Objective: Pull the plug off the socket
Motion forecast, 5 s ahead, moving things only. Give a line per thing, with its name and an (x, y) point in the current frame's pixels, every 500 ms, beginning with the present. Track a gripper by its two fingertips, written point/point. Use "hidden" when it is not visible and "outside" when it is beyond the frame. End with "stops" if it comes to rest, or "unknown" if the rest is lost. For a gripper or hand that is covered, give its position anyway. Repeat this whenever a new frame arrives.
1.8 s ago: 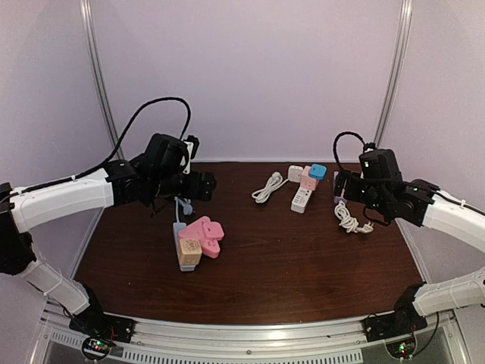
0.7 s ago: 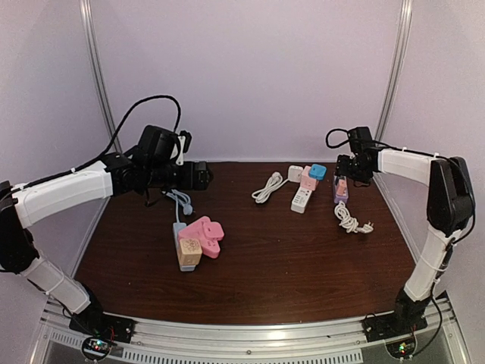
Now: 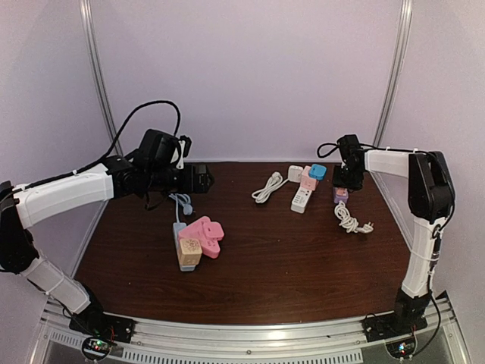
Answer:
purple power strip: (340, 188) (340, 195) (328, 217) (308, 238) (290, 245) (275, 245) (267, 244) stops
small peach plug: (341, 187) (341, 193) (331, 220) (314, 244) (298, 249) (283, 247) (274, 245) hidden hidden (317, 218) (325, 213)
small dark grey plug: hidden hidden (320, 222) (308, 232) (290, 238) (274, 238) (266, 236) stops
robot's left gripper: (185, 182)/(213, 180) (186, 183)/(214, 180) (190, 186)/(218, 184) (211, 207)/(236, 201) (245, 223)/(269, 216) (259, 227)/(273, 222) (268, 228)/(271, 227) (265, 232)/(266, 231) (264, 232)/(265, 231) (264, 231)/(266, 231) (267, 224)/(269, 224)
robot's right gripper: (337, 183)/(348, 185) (338, 186)/(345, 186) (331, 214)/(339, 214) (309, 248)/(316, 245) (299, 251)/(306, 248) (281, 249)/(288, 246) (273, 247)/(280, 244) (271, 247)/(279, 244) (271, 244)/(279, 240) (294, 221)/(302, 220) (328, 207)/(334, 209)

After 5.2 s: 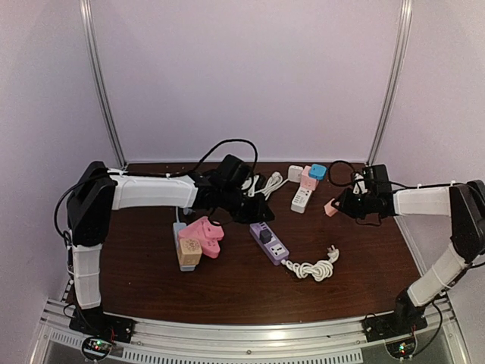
small peach plug: (332, 208) (333, 214) (335, 216) stops
small dark grey plug: (265, 236) (265, 236) (265, 236) (265, 236) (265, 236) (265, 236) (265, 236) (265, 236) (265, 236) (266, 231) (272, 221)
robot's left gripper: (271, 219)/(274, 219) (269, 214)/(273, 213) (265, 215)/(272, 213) (253, 213)/(261, 211) (248, 207)/(252, 206) (256, 217)/(258, 216) (259, 221)/(261, 220) (261, 225)/(262, 224) stops
robot's right gripper: (332, 204)/(337, 207) (335, 210)/(339, 213) (336, 213)/(347, 221) (321, 203)/(339, 207) (273, 221)/(291, 216) (258, 236)/(275, 228) (261, 239)/(274, 232) (261, 238)/(269, 234) (262, 237)/(270, 233) (262, 235)/(270, 231) (266, 222)/(274, 219)

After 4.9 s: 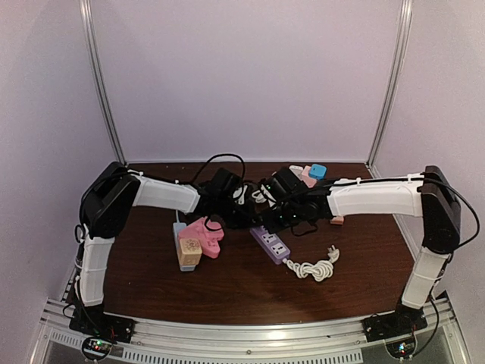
small dark grey plug: (268, 224) (301, 216) (332, 223) (336, 226) (338, 231) (339, 235) stops
robot's left gripper: (259, 226)/(260, 226) (260, 220)/(263, 219) (262, 202)/(266, 201) (256, 195)/(261, 194) (246, 198)/(251, 197) (245, 195)/(251, 194) (242, 194)/(248, 193) (200, 207)/(207, 206) (178, 217)/(185, 214) (191, 224)/(196, 222) (190, 231)/(194, 229)
robot's right gripper: (265, 223)/(272, 220) (301, 213)/(309, 213) (329, 223)/(335, 226) (334, 223)/(339, 227) (334, 228)/(339, 232) (336, 230)/(343, 235) (340, 227)/(355, 236) (318, 204)/(339, 209) (250, 209)/(271, 213) (217, 222)/(236, 228) (206, 227)/(224, 235)

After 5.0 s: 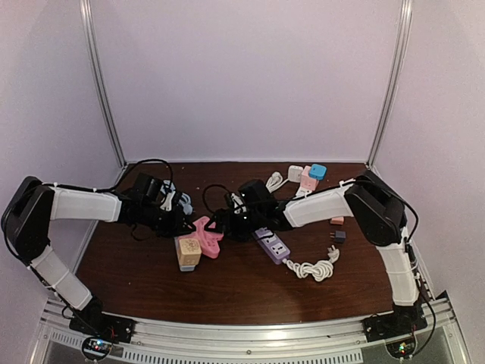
pink square plug: (214, 231) (208, 230) (205, 229) (205, 229) (205, 229) (206, 229) (207, 228) (211, 219) (226, 207) (281, 209) (331, 204)
robot's left gripper: (190, 231)/(195, 229) (189, 231)/(193, 230) (189, 232)/(193, 230) (189, 231)/(193, 230) (191, 230)/(195, 229) (190, 229)/(194, 227) (190, 228)/(194, 226) (190, 228)/(194, 226) (188, 226)/(192, 224) (193, 205)/(198, 203) (195, 205)/(199, 204)
robot's right gripper: (206, 228)/(223, 235) (203, 224)/(216, 232) (202, 222)/(210, 227) (203, 226)/(209, 230) (205, 226)/(208, 228) (207, 225)/(209, 228) (208, 225)/(210, 228) (210, 213)/(211, 216) (220, 205)/(222, 208) (276, 210)/(279, 212) (330, 203)/(332, 205)

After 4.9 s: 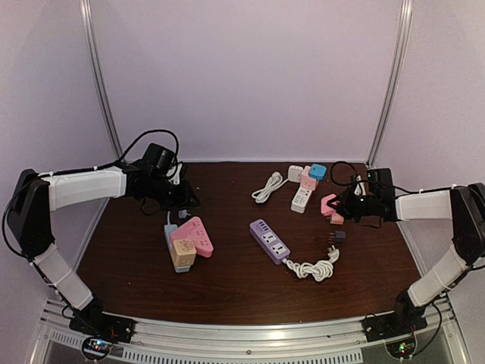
pink square plug: (330, 205) (342, 199) (351, 204) (354, 211) stops
beige cube adapter: (184, 253) (184, 253) (184, 253) (184, 253) (184, 253) (184, 253) (184, 253) (184, 253) (184, 253) (183, 253) (174, 251)
robot's left gripper: (195, 205)/(199, 204) (194, 205)/(199, 204) (192, 205)/(197, 204) (191, 204)/(196, 203) (181, 215)/(186, 213) (170, 234)/(176, 232) (162, 239)/(175, 233) (172, 233)/(198, 233) (168, 243)/(198, 246) (171, 252)/(195, 252) (163, 252)/(183, 252)
robot's right gripper: (328, 203)/(330, 206) (341, 197)/(342, 200) (352, 202)/(353, 205) (354, 202)/(361, 214) (347, 197)/(364, 210) (263, 204)/(286, 204) (214, 223)/(237, 220) (209, 225)/(231, 223) (235, 221)/(256, 224) (236, 218)/(257, 221) (224, 217)/(245, 220)

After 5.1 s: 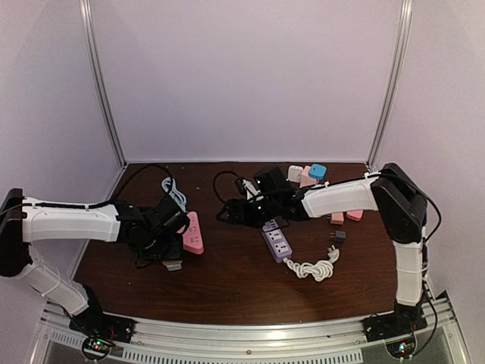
pink triangular socket adapter: (186, 233) (187, 234) (191, 234) (197, 235) (203, 236) (204, 234) stops
beige cube adapter: (171, 251) (171, 251) (173, 251) (179, 253) (185, 254) (186, 254) (187, 253) (185, 251) (183, 251) (184, 245) (189, 232)
light blue power strip: (174, 246) (174, 246) (177, 247) (184, 247) (190, 248) (192, 247) stops
robot's left gripper: (162, 253)/(182, 253) (163, 254)/(182, 254) (165, 254)/(183, 255) (174, 256)/(192, 256) (175, 257)/(193, 257) (177, 256)/(195, 256) (178, 255)/(196, 256) (176, 253)/(194, 255) (175, 254)/(193, 254) (174, 253)/(192, 253) (173, 230)/(190, 227)
robot's right gripper: (217, 218)/(236, 222) (197, 230)/(213, 237) (191, 234)/(200, 241) (191, 233)/(196, 237) (197, 234)/(205, 241) (200, 233)/(204, 237) stops

